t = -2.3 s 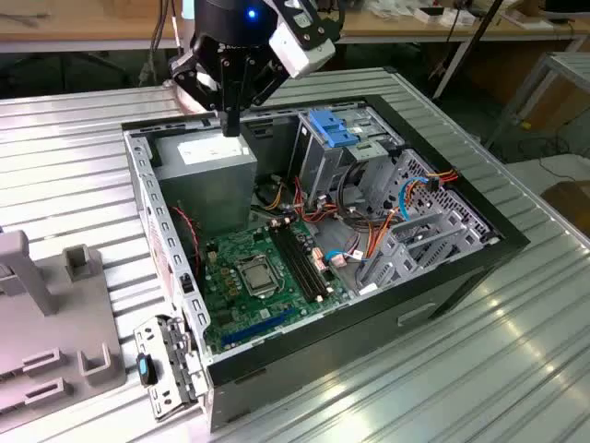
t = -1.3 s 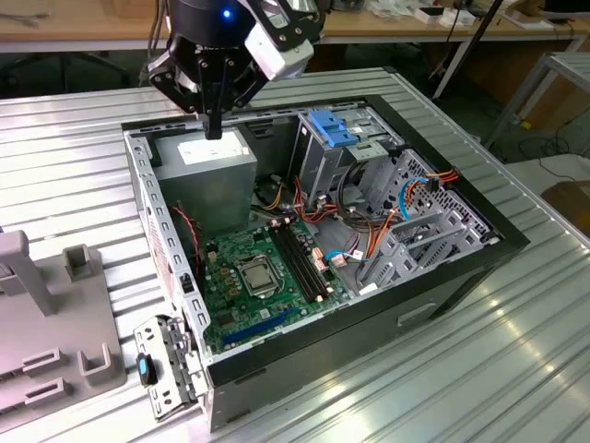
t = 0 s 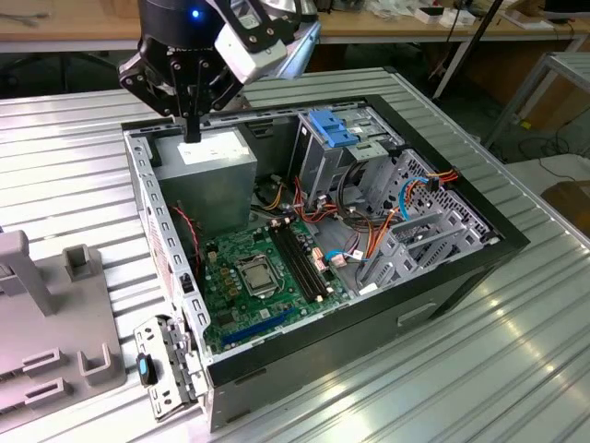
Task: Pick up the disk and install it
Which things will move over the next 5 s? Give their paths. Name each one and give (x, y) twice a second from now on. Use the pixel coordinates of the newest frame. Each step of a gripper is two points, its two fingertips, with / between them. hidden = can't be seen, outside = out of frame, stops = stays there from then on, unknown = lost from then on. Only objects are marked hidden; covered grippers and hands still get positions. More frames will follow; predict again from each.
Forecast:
gripper: (195, 140)/(194, 140) (189, 141)/(189, 141) (183, 142)/(183, 142) (179, 143)/(178, 143) (175, 143)/(174, 143) (171, 144)/(170, 144) (165, 145)/(165, 145) (160, 146)/(159, 146) (154, 147)/(154, 147) (148, 148)/(147, 148) (143, 148)/(142, 149)

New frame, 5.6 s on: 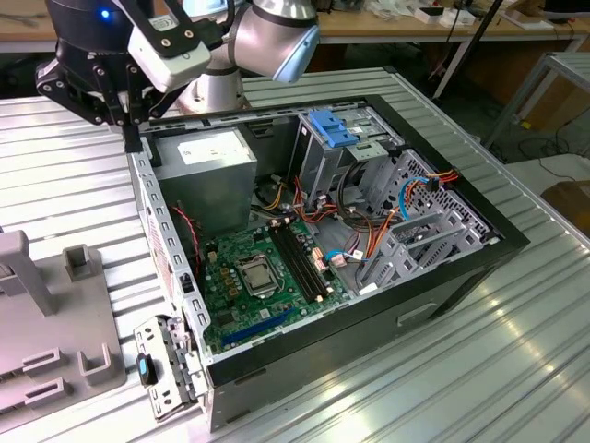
gripper: (137, 149)/(137, 149) (133, 150)/(132, 150) (128, 151)/(128, 151) (122, 152)/(121, 152) (117, 153)/(116, 153) (110, 154)/(109, 154) (102, 155)/(102, 155) (94, 157)/(93, 157) (88, 158)/(87, 158) (81, 159)/(80, 159) (73, 160)/(73, 160)

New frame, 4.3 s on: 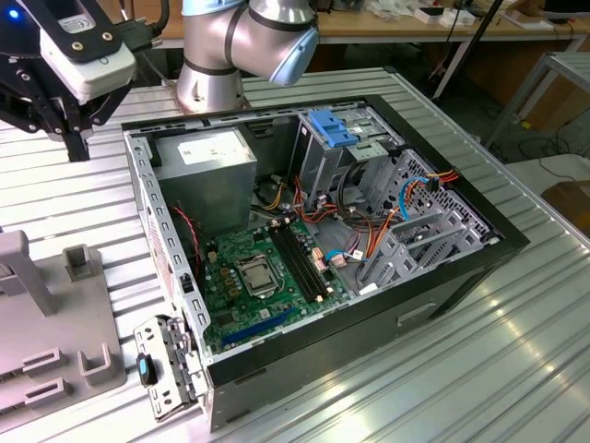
gripper: (84, 158)/(83, 158) (76, 160)/(75, 160) (68, 161)/(67, 161) (51, 164)/(50, 164) (38, 165)/(38, 165) (30, 163)/(29, 163) (10, 164)/(10, 164) outside outside outside outside

